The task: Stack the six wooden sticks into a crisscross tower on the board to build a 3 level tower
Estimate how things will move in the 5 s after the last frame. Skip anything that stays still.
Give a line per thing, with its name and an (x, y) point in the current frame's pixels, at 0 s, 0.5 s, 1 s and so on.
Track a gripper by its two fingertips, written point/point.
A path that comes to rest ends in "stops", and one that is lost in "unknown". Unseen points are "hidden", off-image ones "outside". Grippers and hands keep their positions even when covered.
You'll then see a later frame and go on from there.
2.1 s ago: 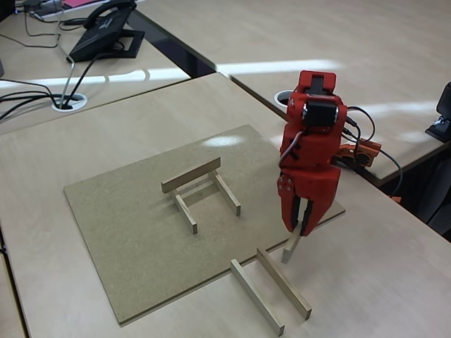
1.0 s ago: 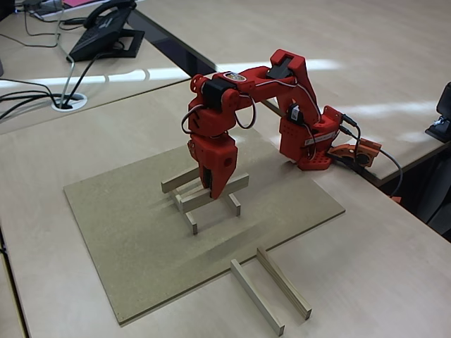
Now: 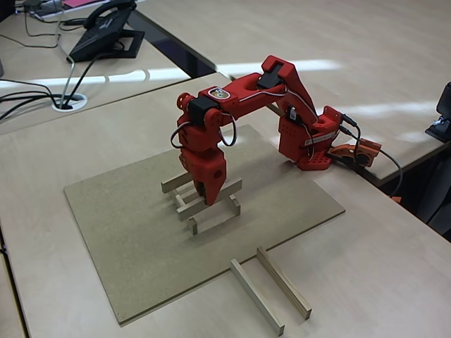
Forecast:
wooden stick: (210, 199) (209, 202) (208, 206) (208, 208) (208, 209) (209, 207) stops
gripper: (207, 203)/(207, 203) (206, 208)/(204, 206) (206, 209)/(205, 207) (208, 212)/(204, 209) (207, 215)/(206, 213) (209, 213)/(208, 212) (211, 211)/(209, 209) (209, 214)/(201, 208) (203, 216)/(191, 206) (195, 204)/(177, 196) (260, 218)/(246, 220)

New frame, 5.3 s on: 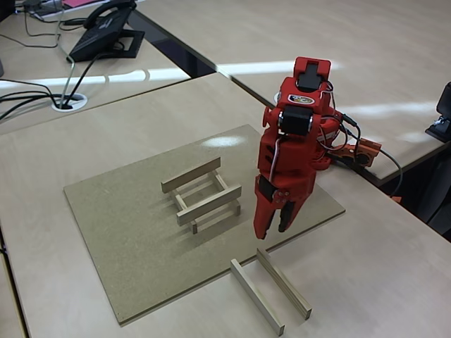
wooden stick: (283, 282) (283, 282) (283, 282) (283, 282) (283, 282) (275, 269) (263, 247) (235, 192) (202, 172) (187, 179) (182, 187)
gripper: (282, 232)/(268, 236) (293, 254)/(276, 261) (294, 269)/(278, 276) (295, 277)/(279, 283) (290, 282)/(278, 286) (285, 278)/(284, 278) (267, 251)/(266, 251) (236, 190)/(235, 190) (199, 170)/(199, 170) (185, 180)/(184, 180) (185, 186)/(185, 186)

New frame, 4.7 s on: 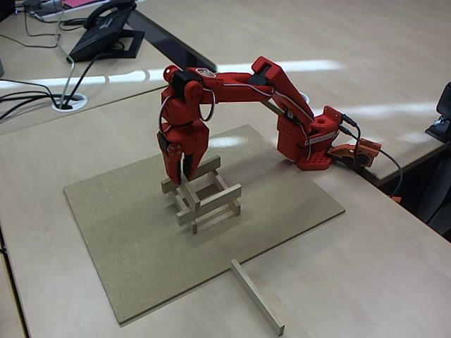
gripper: (184, 182)/(184, 182) (186, 187)/(182, 189) (187, 188)/(176, 191) (190, 185)/(172, 190) (214, 185)/(195, 187) (255, 247)/(238, 251) (262, 268)/(246, 273) (261, 276)/(246, 281) (257, 285)/(242, 289) (260, 296)/(245, 300) (260, 295)/(259, 295)

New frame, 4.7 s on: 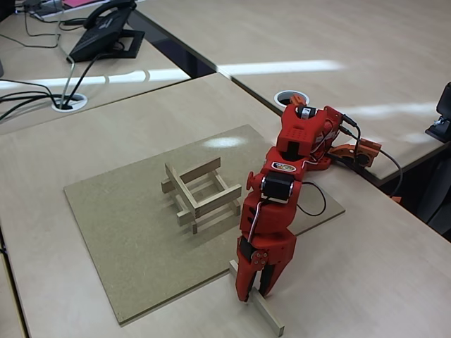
wooden stick: (256, 297) (264, 292) (250, 222) (221, 175) (218, 172) (216, 176) stops
gripper: (260, 297)/(249, 299) (262, 291)/(261, 291) (251, 224)/(250, 224) (219, 171)/(219, 171) (221, 169)/(220, 170) (218, 176)/(217, 176) (219, 177)/(218, 178) (222, 177)/(208, 181) (227, 171)/(209, 176) (219, 151)/(204, 150) (231, 146)/(231, 146)

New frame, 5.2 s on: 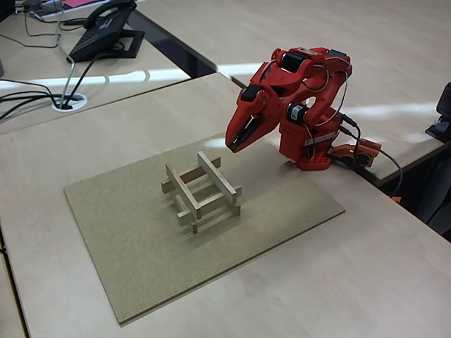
gripper: (231, 150)/(231, 150) (226, 148)/(226, 148) (208, 131)/(208, 131) (207, 93)/(207, 93) outside outside stops

